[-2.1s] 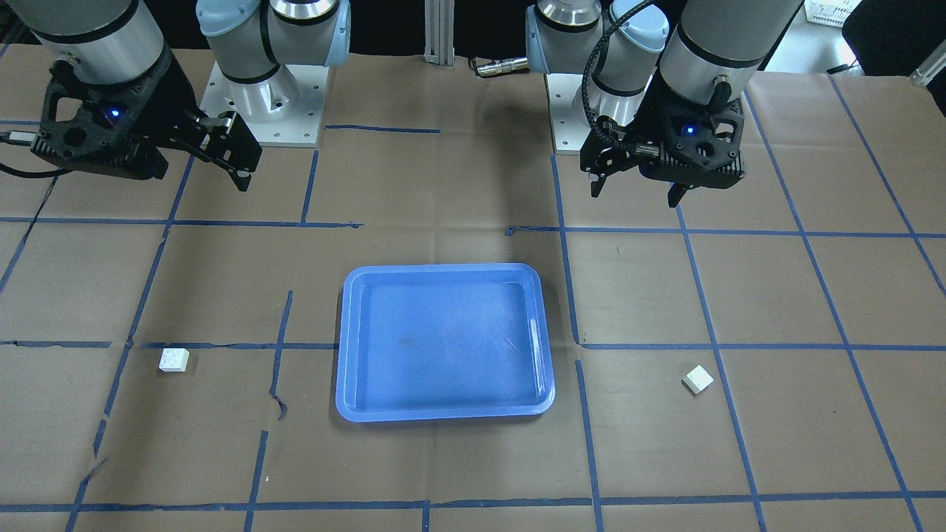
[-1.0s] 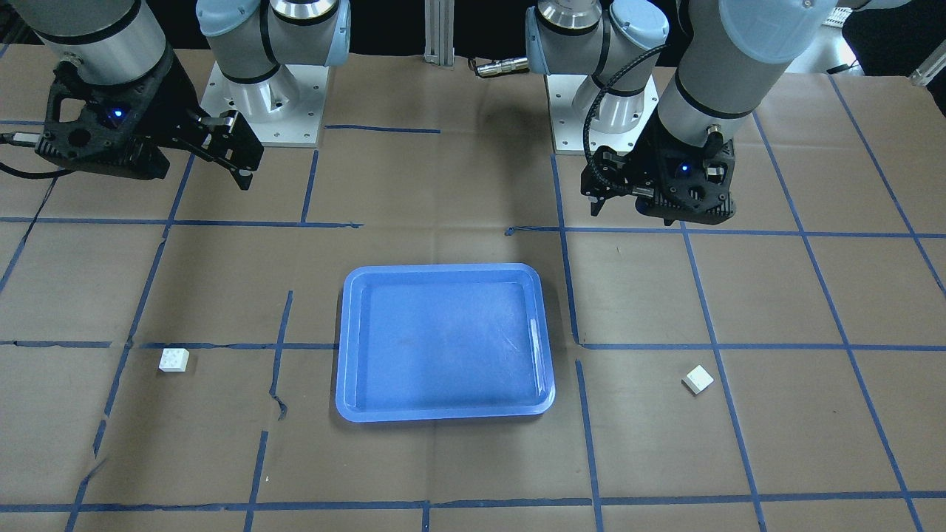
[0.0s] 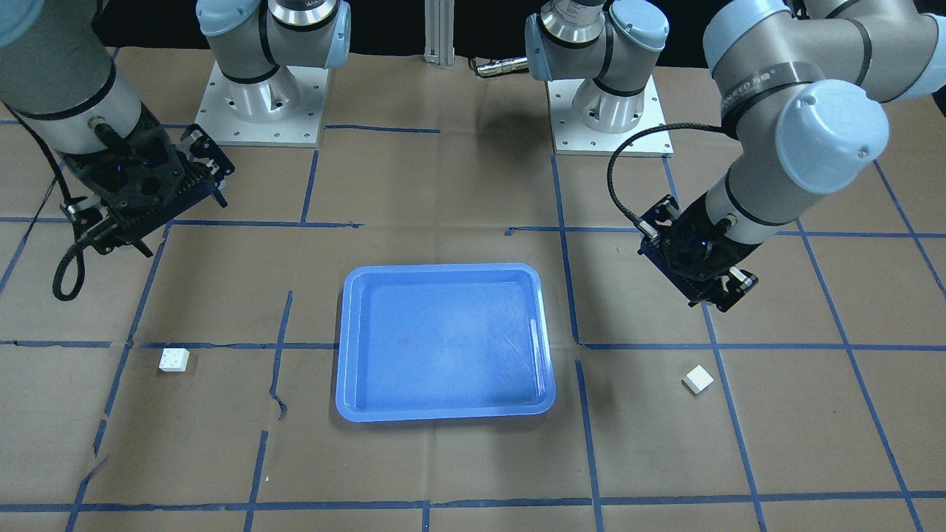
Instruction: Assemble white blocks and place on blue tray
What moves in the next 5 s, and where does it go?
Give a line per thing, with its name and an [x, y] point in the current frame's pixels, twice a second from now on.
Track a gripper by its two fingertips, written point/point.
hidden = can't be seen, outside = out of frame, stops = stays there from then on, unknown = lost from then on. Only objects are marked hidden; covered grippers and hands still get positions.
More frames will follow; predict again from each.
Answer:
small white block: [698, 380] [698, 380] [698, 380] [698, 380] [698, 380] hidden hidden hidden [512, 336] [482, 331] [468, 331]
robot's left gripper: [691, 298]/[643, 253] [724, 361]/[692, 307] [737, 395]/[707, 344] [724, 406]/[692, 357] [714, 407]/[685, 361] [704, 398]/[688, 371] [697, 391]/[686, 372] [600, 371]/[596, 351] [505, 336]/[505, 316] [471, 328]/[468, 308] [457, 338]/[455, 319]
robot's right gripper: [227, 198]/[155, 236] [154, 223]/[105, 285] [81, 249]/[49, 316] [81, 277]/[58, 345] [97, 315]/[73, 379] [136, 330]/[112, 386] [158, 335]/[141, 389] [168, 335]/[155, 387] [175, 332]/[163, 383] [177, 334]/[166, 380] [179, 344]/[173, 373]

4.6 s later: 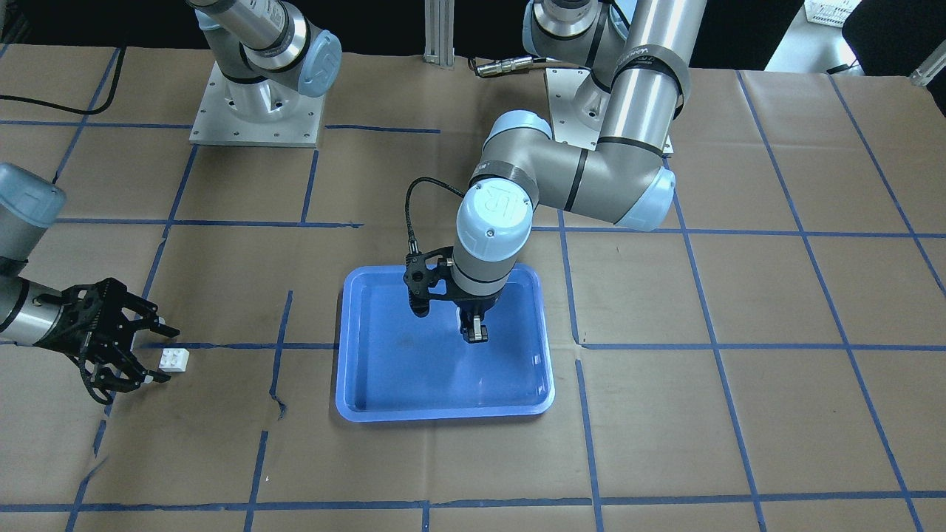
small white block: [174, 359] [170, 358] [166, 357] [164, 352] [171, 334] [206, 329] [250, 327] [298, 327] [346, 328] [380, 328] [398, 327]
small white block: [475, 330] [466, 332] [458, 334] [452, 337] [452, 341] [452, 335] [452, 330] [451, 327] stops
robot's left gripper: [466, 331]/[463, 311] [455, 338]/[453, 319] [448, 335]/[446, 315] [448, 338]/[445, 307] [449, 344]/[445, 296] [450, 342]/[445, 293] [483, 303]/[469, 251] [563, 242]/[530, 190] [610, 188]/[562, 142] [678, 173]/[613, 139] [714, 162]/[641, 148]
robot's right gripper: [177, 336]/[167, 379] [179, 345]/[173, 372] [175, 350]/[171, 370] [164, 339]/[157, 360] [180, 324]/[172, 345] [216, 319]/[211, 341] [256, 314]/[252, 335] [279, 315]/[276, 336] [335, 319]/[332, 341] [387, 321]/[382, 340] [418, 321]/[415, 340]

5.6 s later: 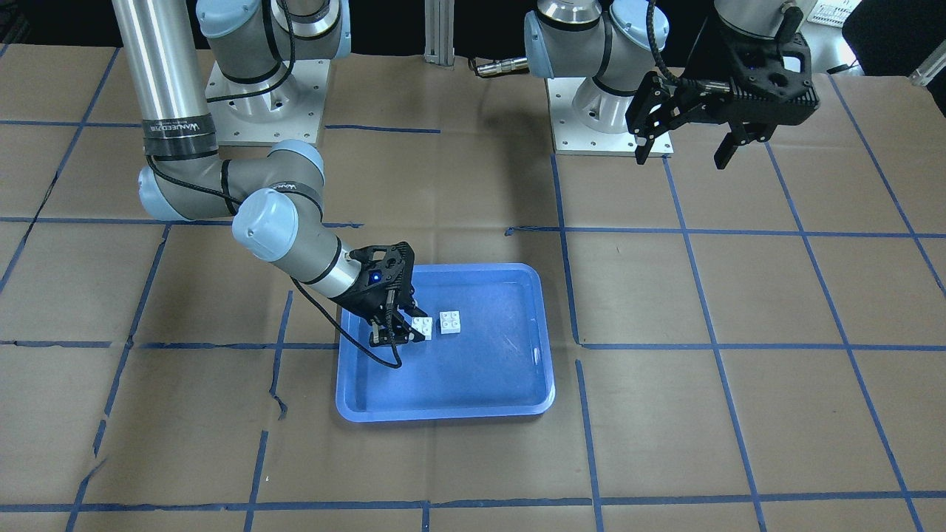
robot's left gripper: [707, 168]/[635, 163] [705, 172]/[633, 167] [708, 171]/[634, 166] [712, 171]/[638, 167] [714, 171]/[641, 167] [717, 170]/[643, 166] [719, 170]/[645, 166] [722, 172]/[647, 168] [739, 176]/[665, 173] stops
robot's right gripper: [425, 318]/[423, 337] [427, 315]/[425, 333] [431, 314]/[430, 332] [433, 313]/[431, 331] [434, 313]/[431, 331] [434, 313]/[431, 331] [434, 313]/[432, 331] [437, 311]/[435, 329] [437, 312]/[435, 330] [437, 311]/[435, 331] [436, 301]/[432, 339]

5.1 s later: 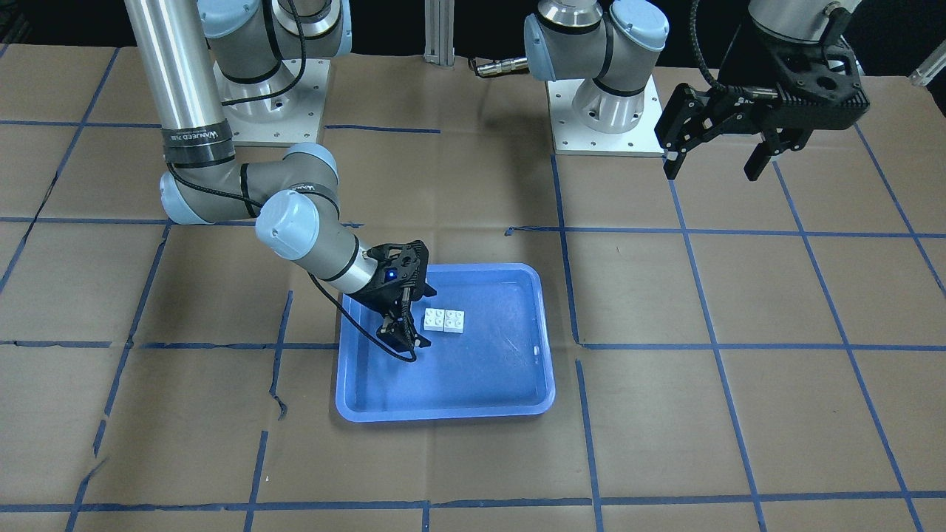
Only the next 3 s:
robot's right gripper: [435, 297]/[429, 342] [429, 294]/[420, 342] [402, 273]/[387, 325] [358, 255]/[321, 305] [302, 235]/[240, 265] [273, 217]/[200, 219] [257, 215]/[182, 211]

